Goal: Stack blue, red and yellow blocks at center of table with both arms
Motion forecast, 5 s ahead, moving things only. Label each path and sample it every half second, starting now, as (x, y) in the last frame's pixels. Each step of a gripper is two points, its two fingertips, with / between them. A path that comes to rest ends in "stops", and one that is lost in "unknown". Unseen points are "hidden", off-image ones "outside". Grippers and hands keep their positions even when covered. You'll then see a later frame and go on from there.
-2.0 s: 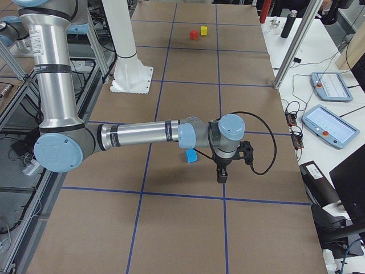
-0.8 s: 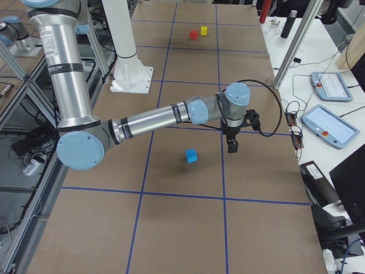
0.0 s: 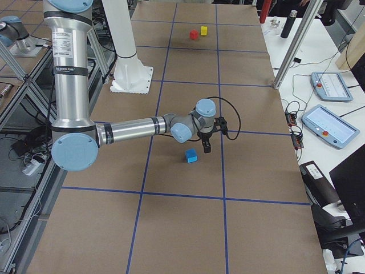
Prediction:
blue block: (191, 155) (191, 155) (191, 155) (201, 142) (219, 119) (219, 102) (212, 87) (205, 73) (205, 79) stops
robot's right gripper: (202, 136)/(206, 151) (197, 142)/(201, 156) (193, 146)/(196, 160) (193, 149)/(195, 157) (216, 121)/(217, 129) (230, 90)/(232, 96) (215, 72)/(216, 77) (205, 72)/(206, 77) (206, 78)/(206, 83) (207, 73)/(208, 80) (212, 59)/(211, 69)

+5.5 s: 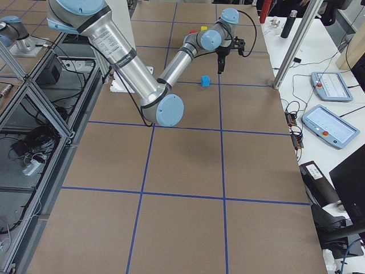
red block: (194, 35) (194, 35) (194, 35) (194, 35) (194, 35) (194, 35) (194, 35) (197, 40) (201, 47) (205, 54) (206, 63)
robot's left gripper: outside (210, 4)/(210, 9) (198, 11)/(201, 16) (194, 22)/(199, 26) (191, 27)/(196, 33) (191, 29)/(196, 35) (193, 32)/(196, 37) (193, 31)/(196, 35) (200, 32)/(202, 36) (206, 51)/(207, 56) (211, 68)/(213, 72)
robot's right gripper: (220, 65)/(221, 77) (225, 103)/(229, 116) (226, 117)/(231, 131) (226, 118)/(231, 132) (227, 119)/(231, 133) (227, 119)/(231, 133) (227, 119)/(232, 133) (227, 119)/(232, 134) (227, 121)/(231, 135) (229, 126)/(232, 141) (229, 130)/(232, 145)

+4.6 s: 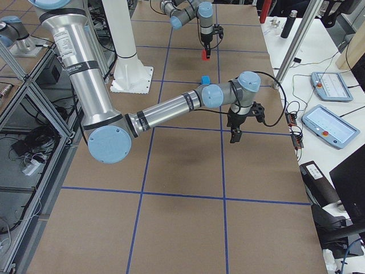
red block: (205, 55) (206, 65) (207, 74) stops
robot's left gripper: (207, 55)/(208, 60) (211, 69)/(213, 73) (207, 72)/(210, 77) (207, 73)/(209, 78) (206, 73)/(208, 78) (206, 73)/(208, 78) (205, 71)/(208, 79) (208, 64)/(212, 72) (211, 35)/(213, 43) (209, 25)/(209, 31) (204, 23)/(204, 29)

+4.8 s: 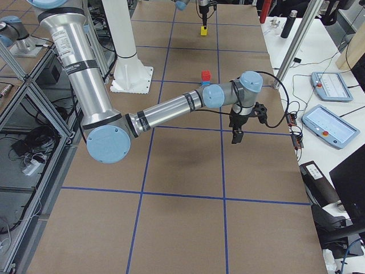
yellow block: (204, 31) (204, 31) (204, 31) (204, 31) (204, 31) (204, 31) (204, 30) (204, 29) (207, 28) (213, 27) (215, 44)
robot's left gripper: (205, 23)/(205, 29) (204, 23)/(204, 29) (205, 24)/(204, 30) (205, 25)/(205, 32) (206, 26)/(205, 32) (206, 26)/(205, 32) (206, 27)/(205, 32) (206, 28)/(205, 32) (206, 26)/(205, 29) (216, 23)/(216, 27) (218, 43)/(220, 47)

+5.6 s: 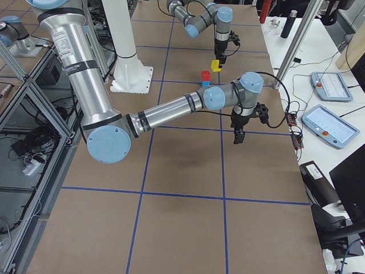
yellow block: (216, 66) (213, 66) (211, 66) (209, 67) (207, 68) stops
robot's left gripper: (217, 63)/(219, 68) (215, 62)/(217, 67) (211, 63)/(214, 68) (209, 65)/(211, 70) (207, 66)/(209, 71) (207, 67)/(209, 71) (207, 67)/(209, 71) (207, 64)/(210, 72) (206, 58)/(210, 66) (205, 33)/(206, 40) (217, 8)/(214, 16)
robot's right gripper: (233, 128)/(236, 143) (233, 127)/(236, 143) (233, 128)/(236, 143) (233, 128)/(236, 143) (232, 128)/(235, 144) (232, 129)/(235, 144) (232, 129)/(235, 144) (232, 129)/(235, 144) (232, 129)/(235, 145) (231, 135)/(235, 150) (232, 149)/(234, 167)

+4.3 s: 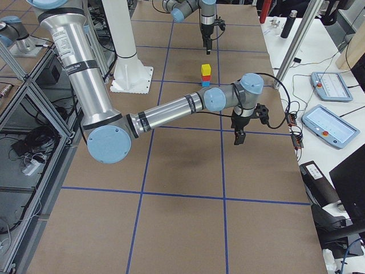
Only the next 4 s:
robot's left gripper: (204, 44)/(207, 51) (212, 17)/(211, 24) outside/(215, 6) (215, 1)/(212, 6) outside/(210, 1) outside outside outside outside
robot's right gripper: (233, 129)/(236, 145) (232, 146)/(235, 163) (233, 151)/(233, 170) (229, 157)/(228, 176) (228, 160)/(227, 180) (226, 163)/(223, 183) (220, 167)/(216, 187) (216, 167)/(211, 187) (216, 166)/(212, 186)

